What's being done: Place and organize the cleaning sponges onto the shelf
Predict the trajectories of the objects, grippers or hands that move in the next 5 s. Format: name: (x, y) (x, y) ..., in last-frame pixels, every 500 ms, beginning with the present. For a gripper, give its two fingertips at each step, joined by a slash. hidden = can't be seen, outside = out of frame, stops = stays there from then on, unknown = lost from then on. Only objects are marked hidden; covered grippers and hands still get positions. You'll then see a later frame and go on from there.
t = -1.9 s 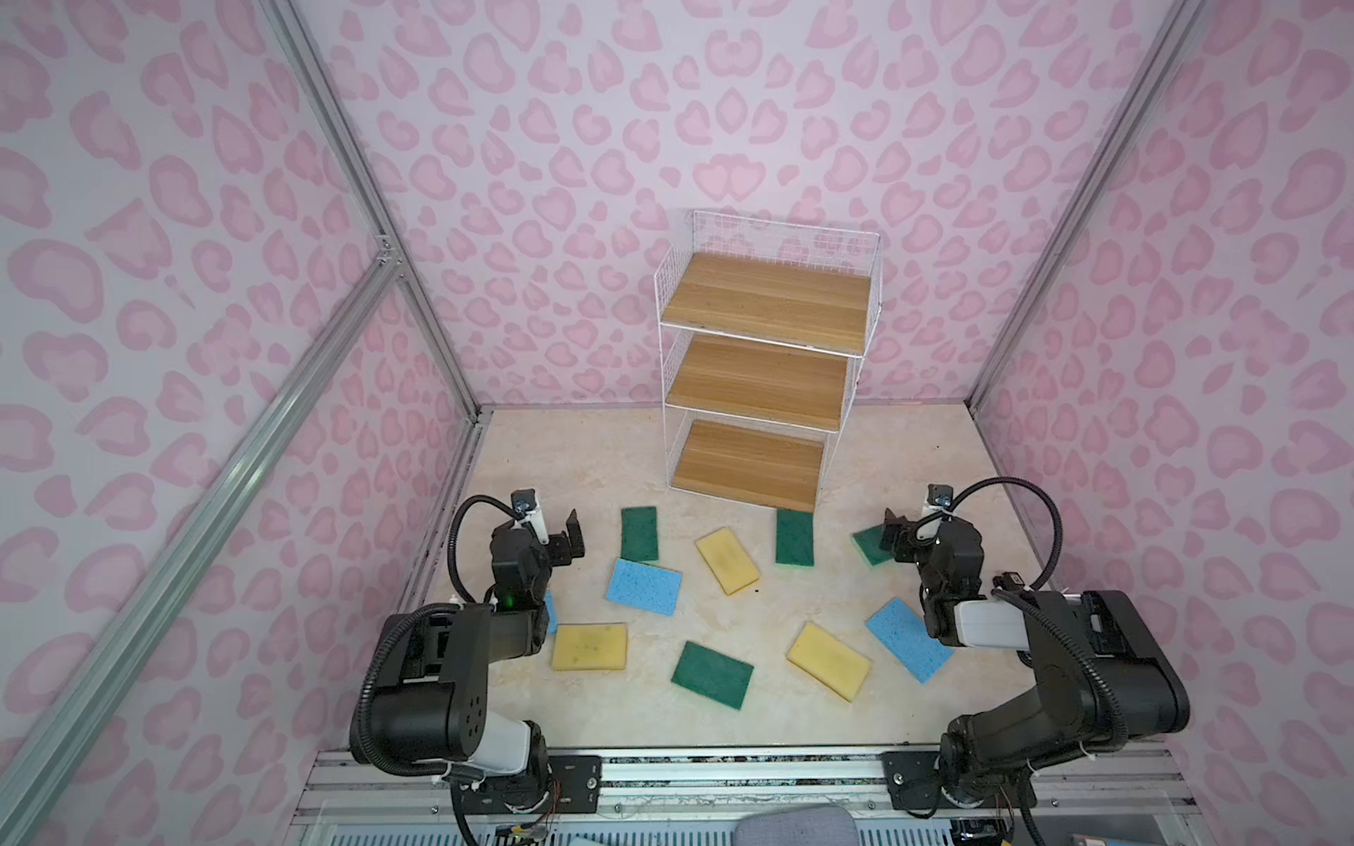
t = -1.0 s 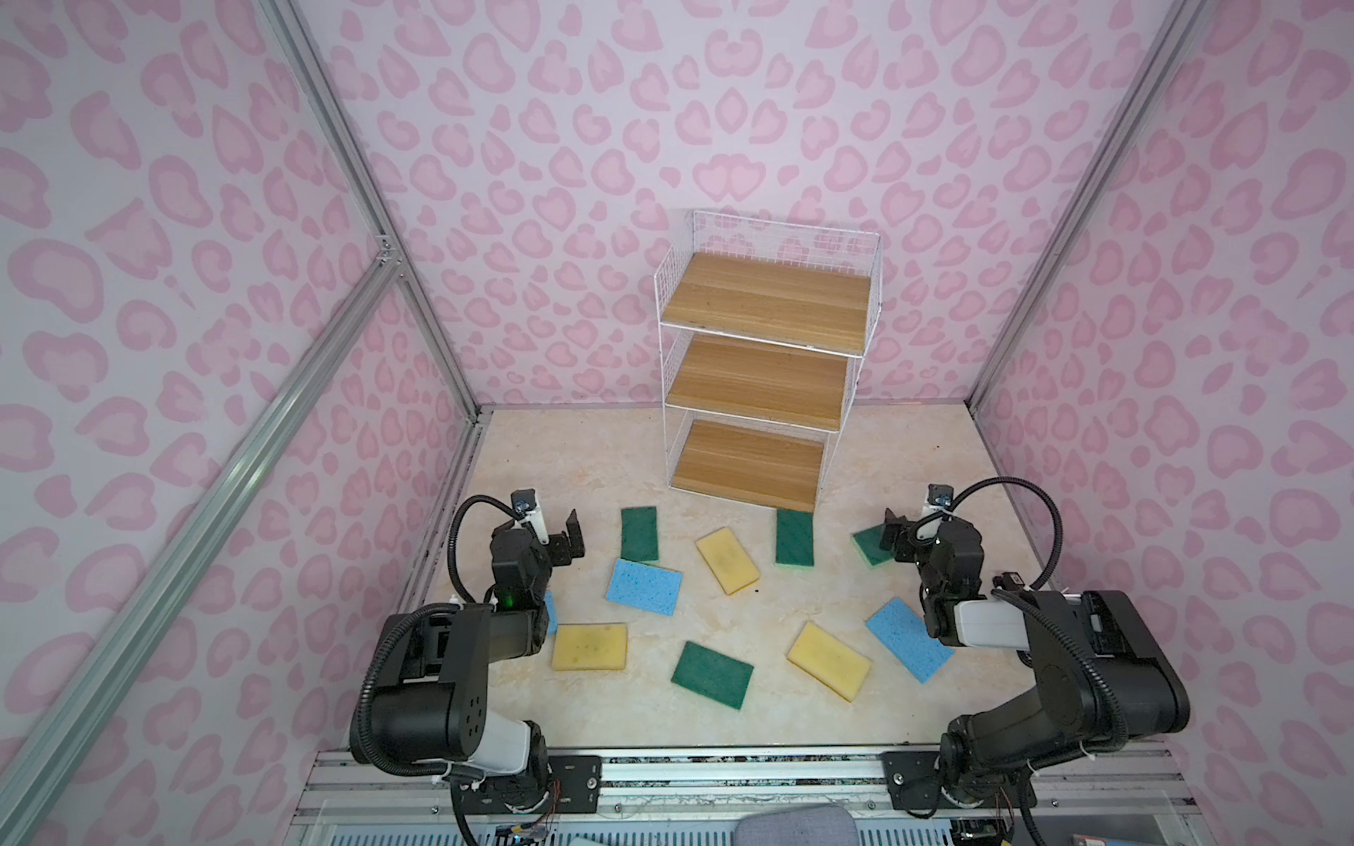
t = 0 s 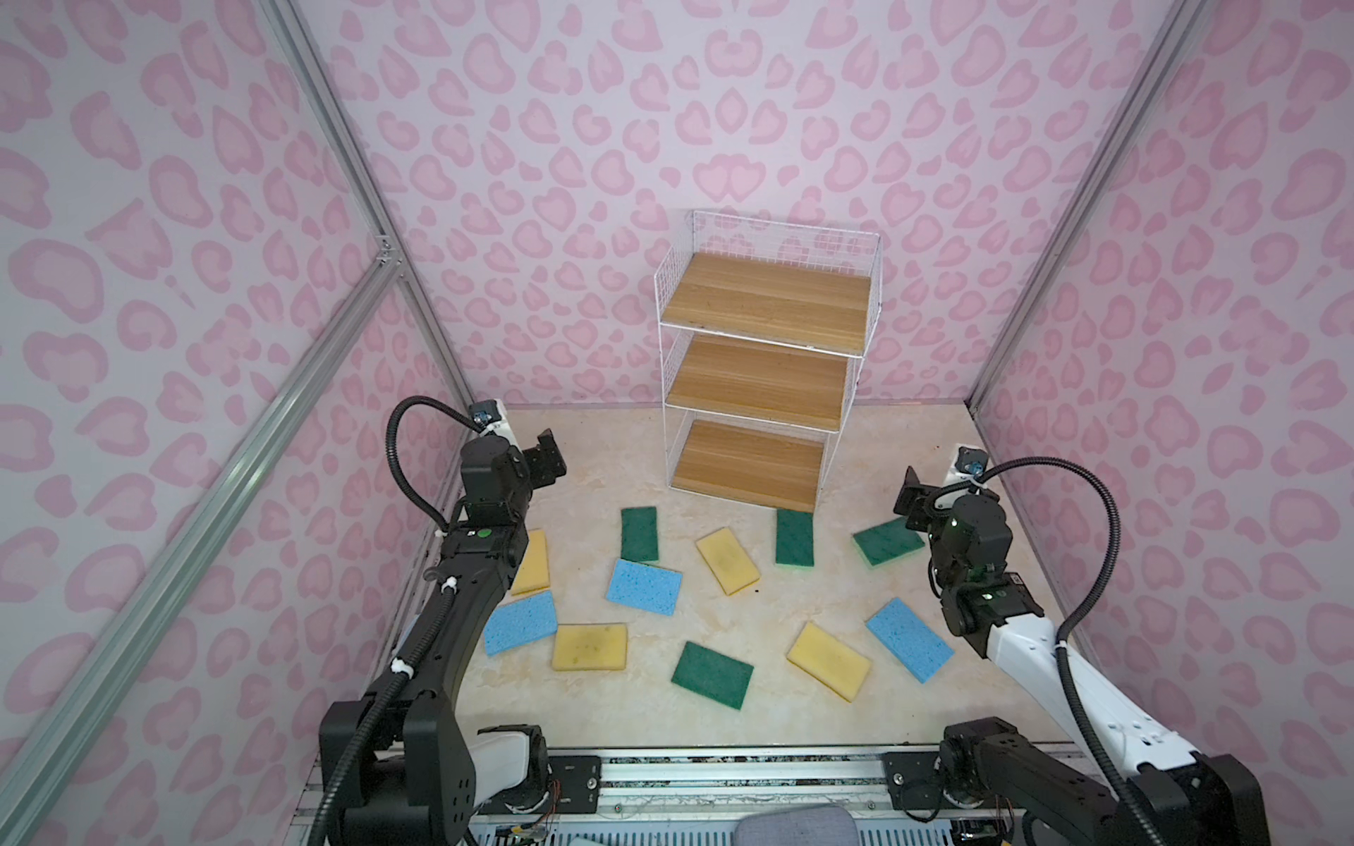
blue sponge: (643, 586) (643, 586) (643, 586) (644, 586) (651, 586) (658, 558) (664, 517) (673, 475) (690, 448) (701, 441) (713, 426)
robot's left gripper: (503, 446)/(552, 433) (589, 510)/(634, 506) (596, 560)/(621, 555) (600, 569)/(623, 563) (619, 575)/(630, 572) (627, 567)/(628, 567) (630, 514)/(631, 514) (632, 472)/(633, 471) (649, 450)/(649, 450) (662, 445)/(662, 444) (648, 454)/(662, 438)
robot's right gripper: (909, 470)/(963, 479) (840, 508)/(882, 506) (785, 543)/(822, 536) (790, 550)/(826, 544) (786, 548)/(819, 544) (783, 547)/(816, 542) (775, 536)/(808, 533) (747, 505)/(769, 504) (719, 466)/(732, 468) (720, 445)/(724, 447) (733, 429)/(735, 430)

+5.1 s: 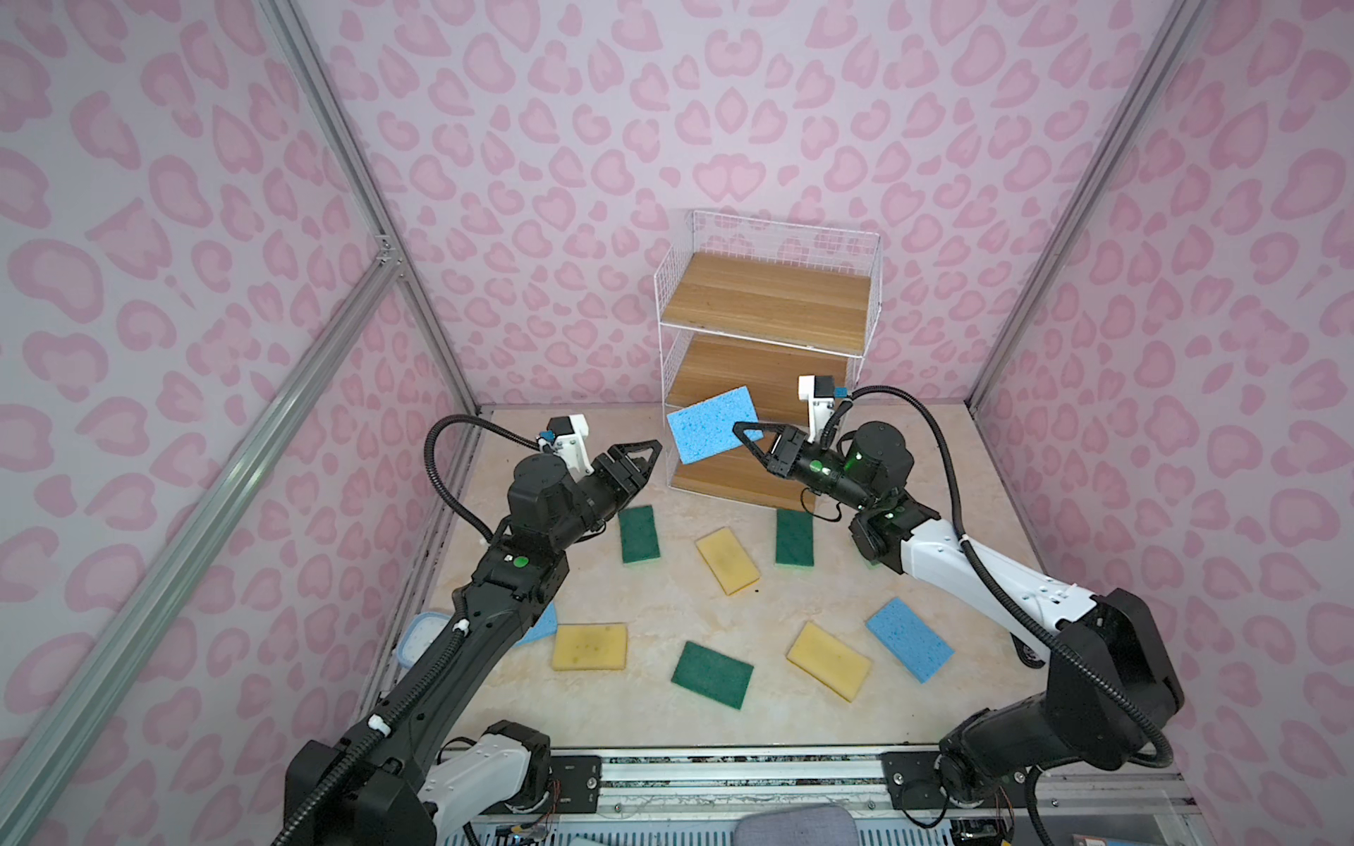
blue sponge: (715, 423) (726, 411) (737, 399) (734, 375) (726, 367) (718, 366) (704, 359) (688, 295) (698, 274) stops
robot's left gripper: (648, 460)/(661, 445) (636, 432)/(660, 431) (628, 389)/(662, 405) (660, 404)/(674, 396) (674, 397)/(680, 386) (680, 388)/(683, 381) (673, 380)/(673, 379) (654, 318)/(654, 317) (671, 300)/(671, 299) stops
robot's right gripper: (735, 426)/(736, 427) (737, 407)/(739, 408) (760, 395)/(763, 397) (756, 372)/(758, 373) (749, 362)/(750, 363) (742, 365)/(742, 366) (742, 360)/(746, 367) (780, 363)/(796, 365) (812, 383)/(833, 385) (819, 390)/(840, 394) (819, 391)/(840, 396)

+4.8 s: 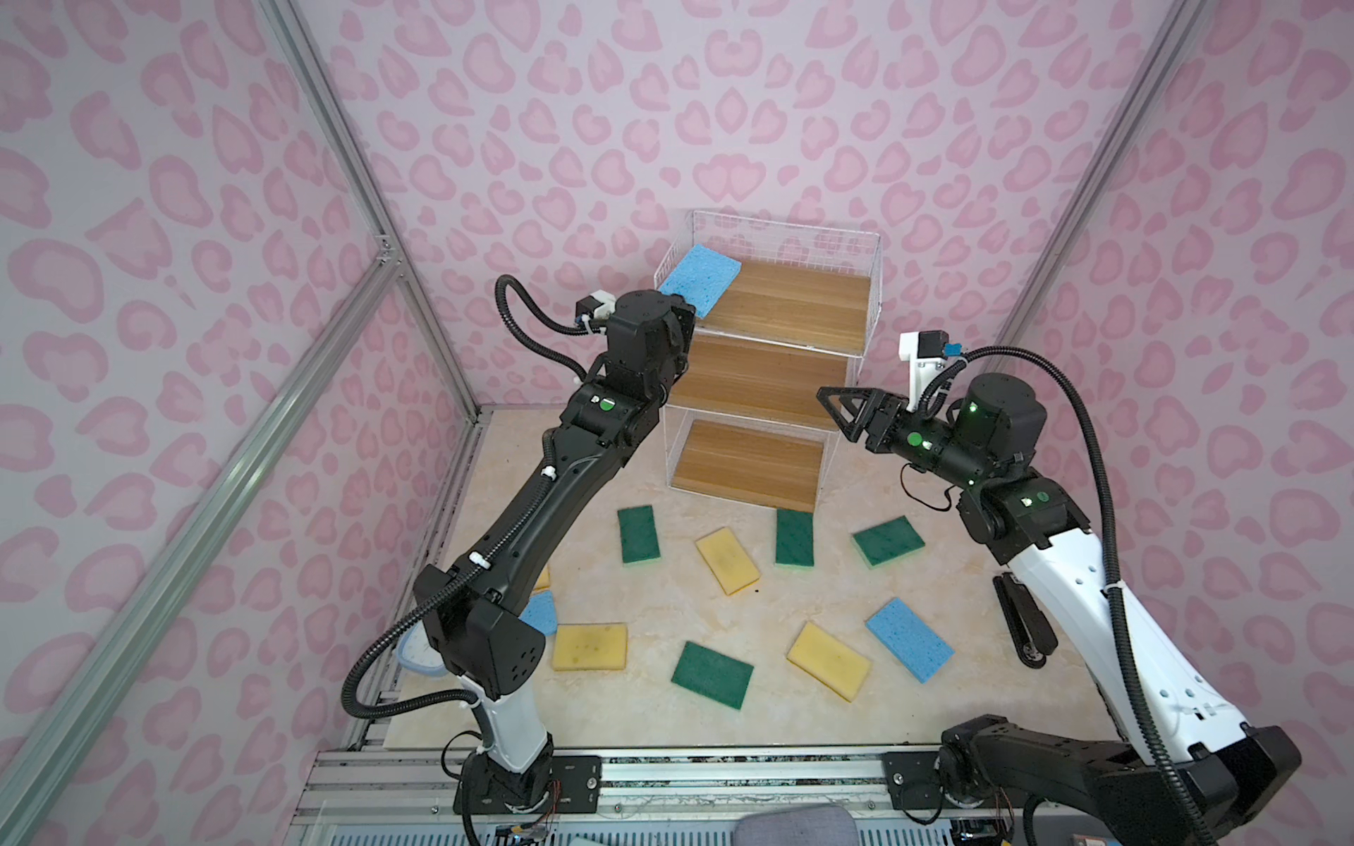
blue sponge: (910, 639) (910, 639) (910, 639) (910, 639) (910, 639) (910, 639) (910, 639) (910, 639) (910, 639) (901, 629) (889, 617)
robot's left gripper: (680, 297)/(680, 296) (679, 304)/(679, 303) (680, 306)/(680, 303) (681, 313)/(685, 281) (674, 346)/(686, 293) (645, 354)/(668, 304) (611, 424)/(659, 396) (628, 515)/(676, 504) (633, 548)/(682, 541) (643, 558)/(691, 553) (651, 553)/(698, 547)
robot's right gripper: (820, 391)/(840, 395) (819, 392)/(839, 396) (819, 392)/(840, 397) (822, 392)/(843, 396) (814, 391)/(836, 395) (806, 391)/(829, 394) (782, 448)/(810, 445) (813, 535)/(847, 538) (872, 580)/(909, 597) (886, 601)/(921, 626) (878, 588)/(906, 609)

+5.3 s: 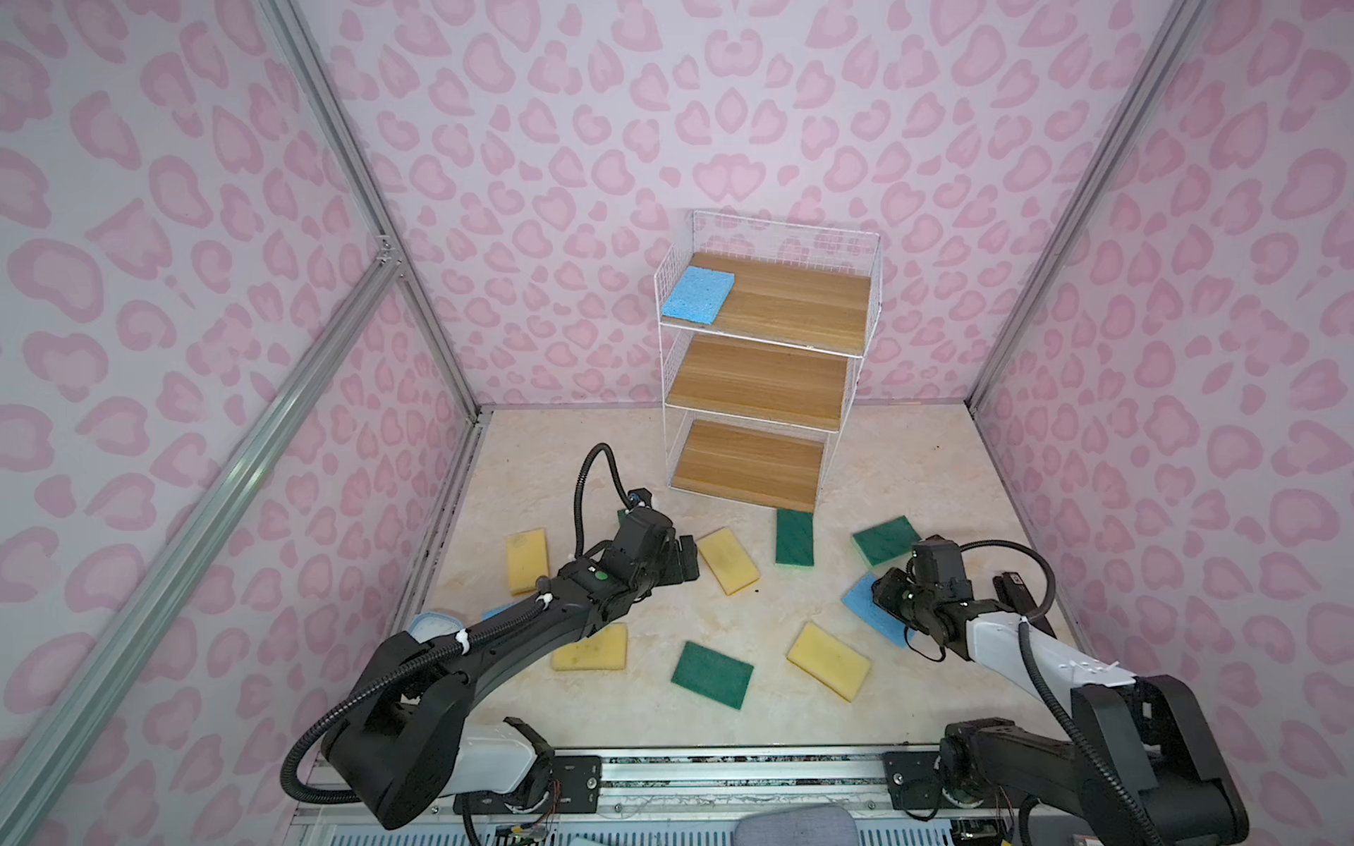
blue sponge: (882, 609) (873, 611) (864, 612) (859, 613) (859, 613) (854, 603) (822, 567) (774, 539) (755, 526) (750, 521) (732, 486)
robot's left gripper: (648, 555)/(696, 549) (655, 548)/(697, 544) (678, 535)/(707, 530) (685, 551)/(714, 546) (694, 559)/(722, 555) (694, 558)/(722, 554) (709, 546)/(731, 542) (717, 536)/(733, 532) (720, 532)/(732, 528) (725, 528)/(726, 527) (712, 496)/(713, 496)
robot's right gripper: (872, 588)/(889, 599) (851, 580)/(853, 581) (800, 549)/(801, 549) (860, 577)/(889, 589) (878, 628)/(898, 642) (885, 621)/(886, 622) (851, 567)/(852, 567) (802, 536)/(803, 536) (783, 522)/(784, 523) (777, 521)/(786, 522) (807, 501)/(829, 509)

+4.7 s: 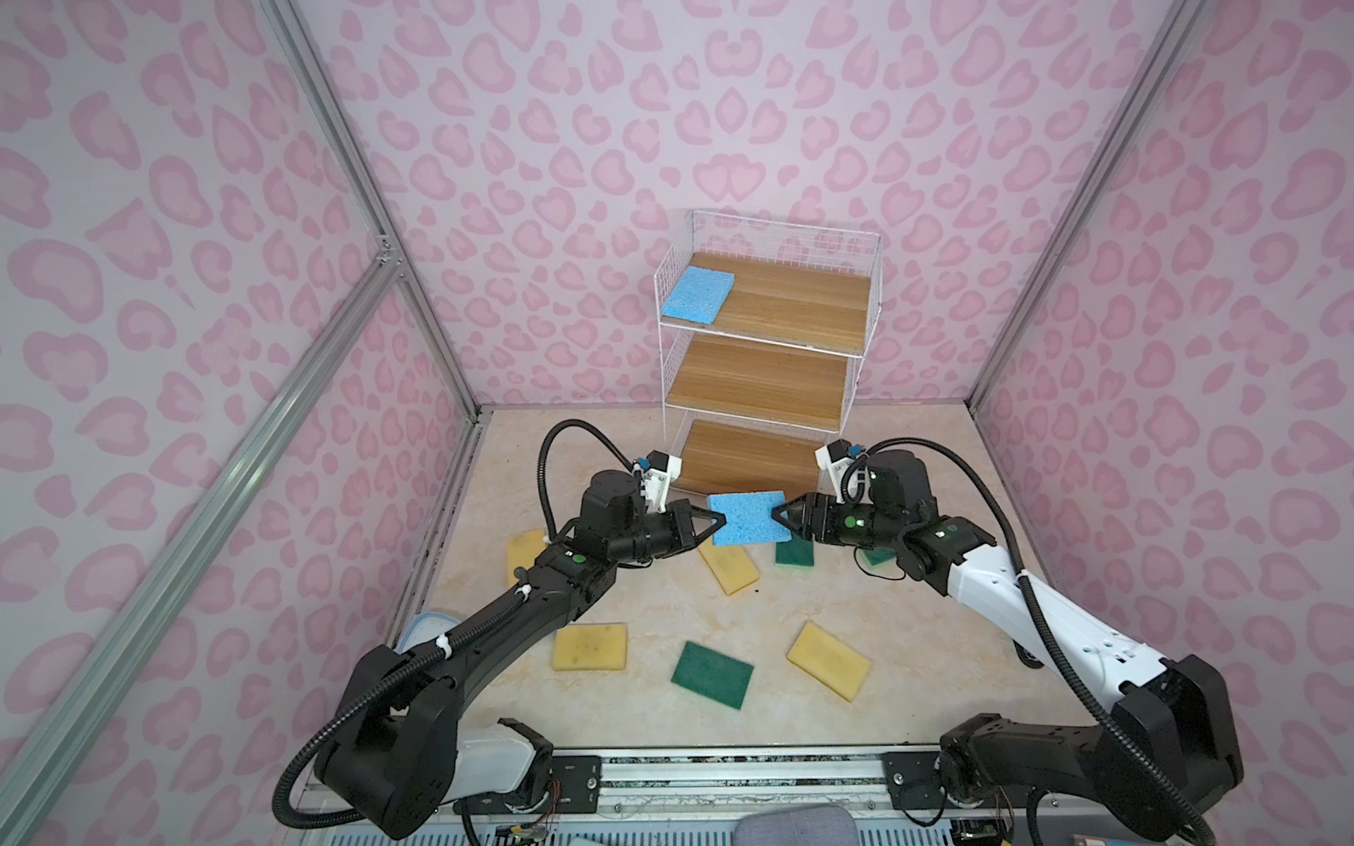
blue sponge: (749, 518) (721, 465) (726, 372) (752, 313) (769, 279) (766, 286) (763, 294) (761, 302) stops
robot's left gripper: (724, 521)/(725, 520) (697, 475)/(698, 475) (702, 389)/(703, 388) (737, 314)/(737, 313) (760, 297)/(761, 296) (761, 305)/(761, 304) (754, 315)/(754, 313) (752, 320)/(757, 302) (755, 323)/(769, 270) (753, 355)/(775, 305) (723, 365)/(750, 316)
robot's right gripper: (773, 513)/(793, 517) (831, 500)/(853, 512) (834, 503)/(856, 516) (833, 495)/(854, 507) (832, 497)/(852, 509) (829, 501)/(849, 514) (829, 503)/(849, 516) (829, 503)/(849, 516) (829, 500)/(849, 513) (831, 493)/(852, 506) (838, 472)/(847, 476)

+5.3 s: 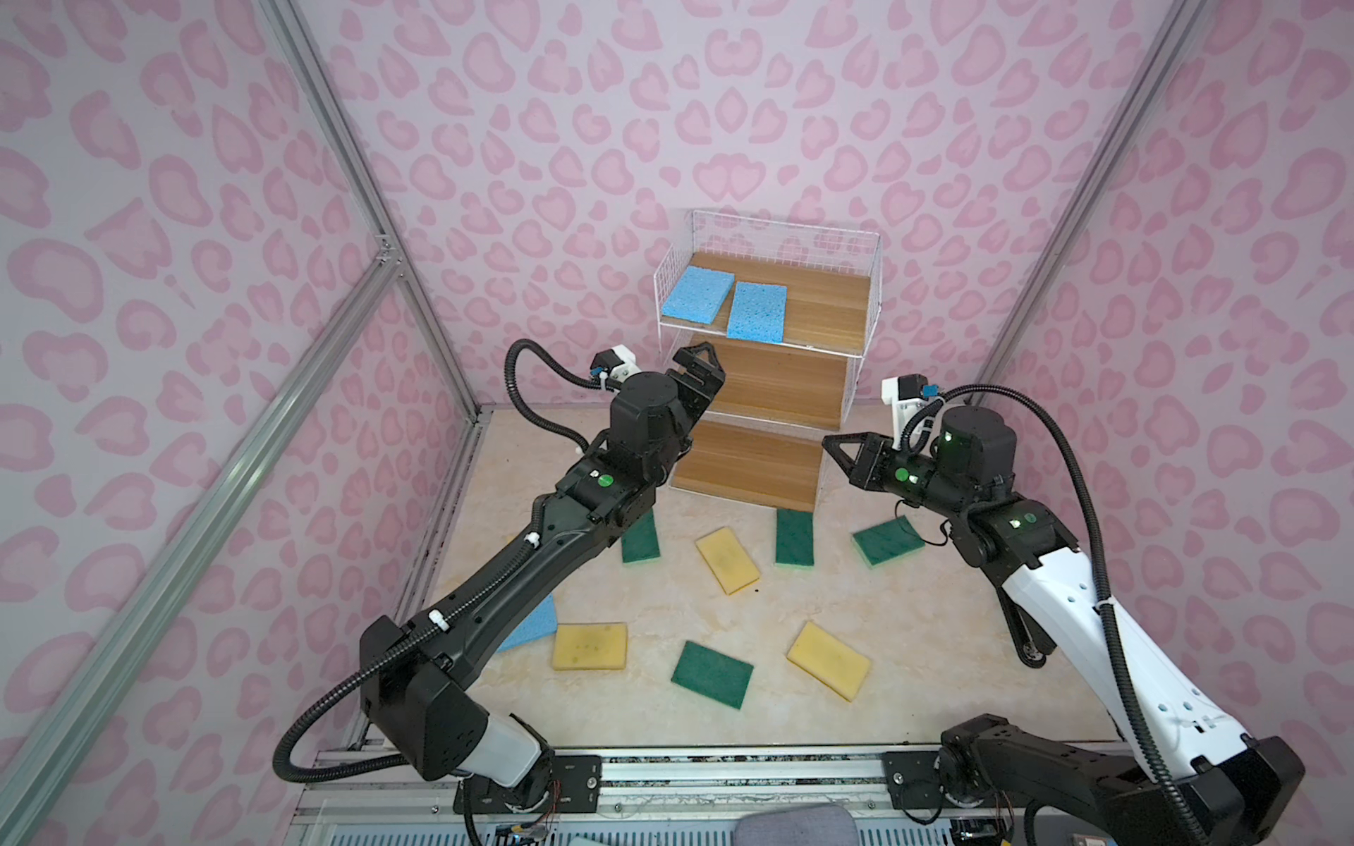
robot's left gripper: (682, 389)/(711, 346) (639, 436)/(669, 410) (626, 443)/(663, 421) (621, 449)/(660, 428) (614, 452)/(654, 431) (618, 454)/(658, 433) (617, 453)/(657, 433) (613, 453)/(655, 431) (602, 468)/(647, 443) (564, 538)/(614, 510) (536, 583)/(575, 561)
robot's right gripper: (824, 441)/(829, 442) (793, 374)/(794, 374) (777, 341)/(778, 341) (766, 336)/(766, 336) (753, 328)/(755, 328) (767, 316)/(782, 317) (752, 317)/(778, 321) (741, 316)/(765, 321) (759, 317)/(789, 321) (750, 409)/(779, 408) (757, 498)/(781, 500)

